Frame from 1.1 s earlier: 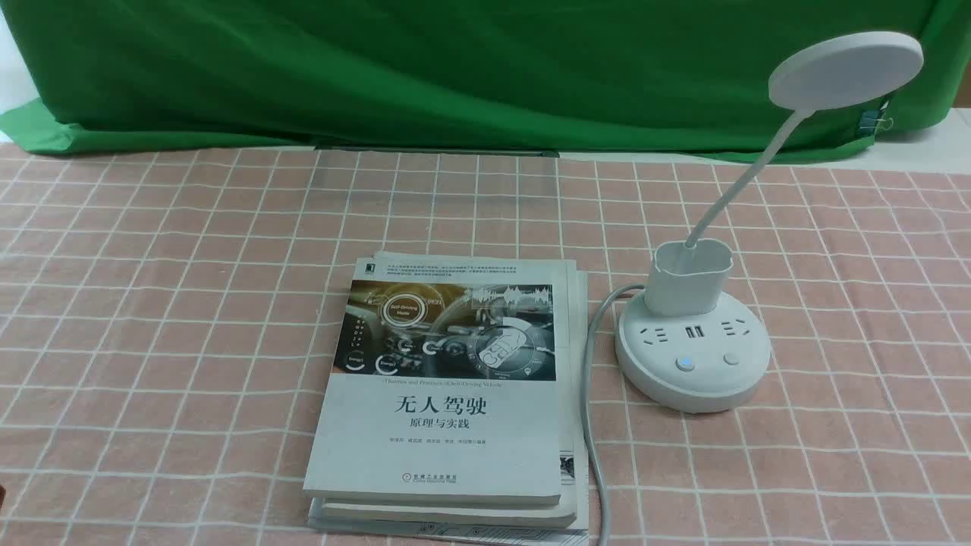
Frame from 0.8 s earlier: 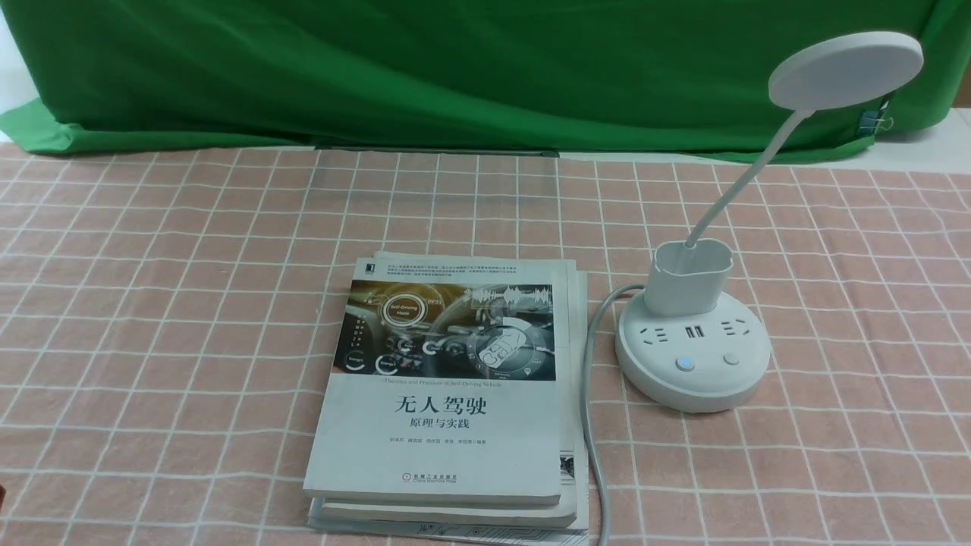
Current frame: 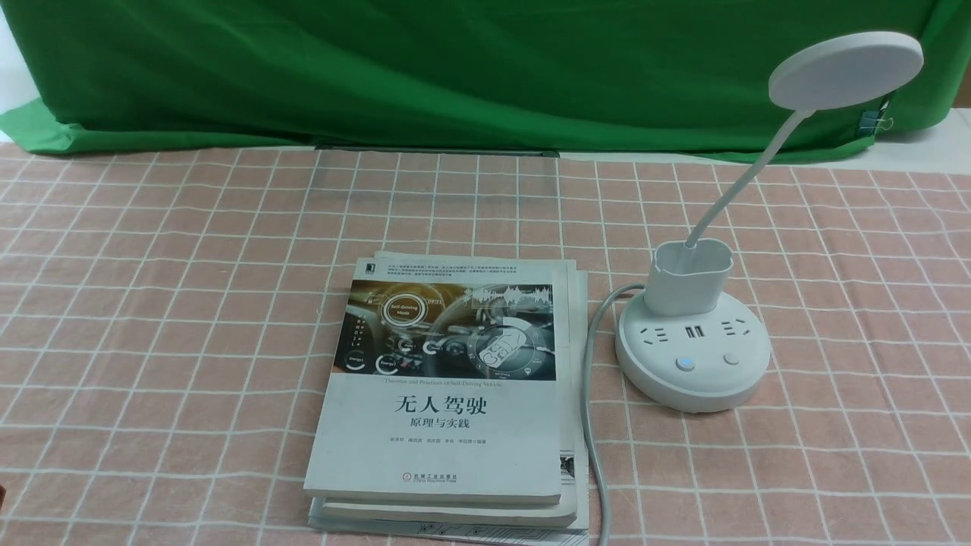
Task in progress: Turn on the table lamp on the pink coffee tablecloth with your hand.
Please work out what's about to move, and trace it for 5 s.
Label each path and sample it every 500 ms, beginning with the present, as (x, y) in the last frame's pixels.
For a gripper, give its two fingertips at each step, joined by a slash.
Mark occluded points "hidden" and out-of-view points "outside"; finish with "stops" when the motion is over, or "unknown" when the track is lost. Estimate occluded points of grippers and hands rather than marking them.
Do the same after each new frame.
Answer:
robot's right gripper: outside outside outside (915, 391)/(920, 391) (757, 350)/(761, 350) (728, 338)/(731, 338) (729, 344)/(732, 343) (727, 347)/(731, 347) (730, 332)/(733, 332) (731, 356)/(734, 355) (736, 344)/(739, 343)

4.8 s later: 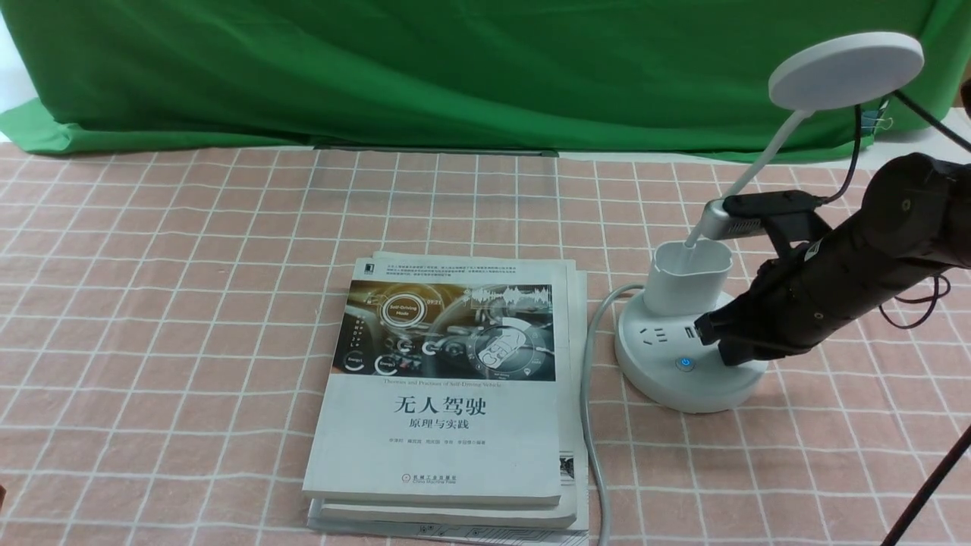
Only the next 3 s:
robot's right gripper: (728, 354)/(731, 353) (758, 337)/(761, 336) (853, 406)/(857, 405) (934, 402)/(942, 401) outside outside outside

